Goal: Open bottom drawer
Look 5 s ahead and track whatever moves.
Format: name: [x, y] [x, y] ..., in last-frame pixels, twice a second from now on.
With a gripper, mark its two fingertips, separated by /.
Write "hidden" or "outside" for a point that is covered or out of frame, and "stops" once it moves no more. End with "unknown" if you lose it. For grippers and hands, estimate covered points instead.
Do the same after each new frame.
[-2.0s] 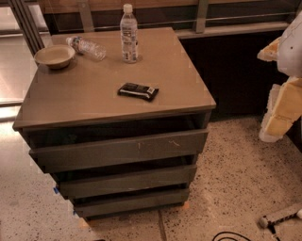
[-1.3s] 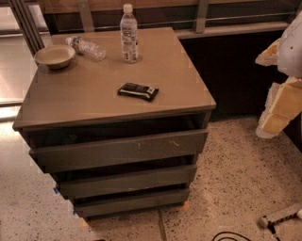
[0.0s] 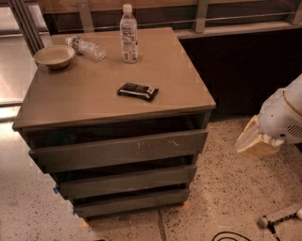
robot gripper with yellow fingers: [236, 146]/[238, 151] [233, 150]/[235, 155] [214, 173]/[217, 177] [199, 192]/[201, 196] [197, 197]/[200, 201] [191, 203]/[193, 207] [179, 206]/[181, 210] [179, 207]/[180, 211] [175, 210]/[176, 215] [170, 213]/[172, 217] [168, 214]/[169, 218]

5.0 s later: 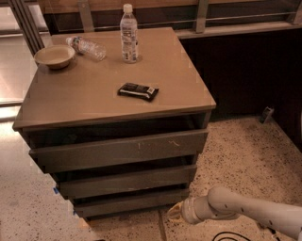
robot gripper with yellow fingers: [168, 214]/[169, 218] [168, 214]/[169, 218] [171, 214]/[172, 219] [174, 198]/[176, 232] [175, 189]/[176, 235] [171, 188]/[174, 231] [167, 186]/[171, 227] stops

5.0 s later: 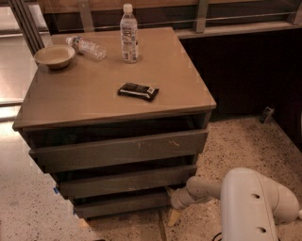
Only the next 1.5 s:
dark gray drawer: [132, 203] [132, 205] [132, 208] [132, 211]
robot gripper with yellow fingers: [166, 187]/[170, 226] [167, 190]/[171, 229] [169, 194]/[174, 234] [171, 199]/[177, 239]

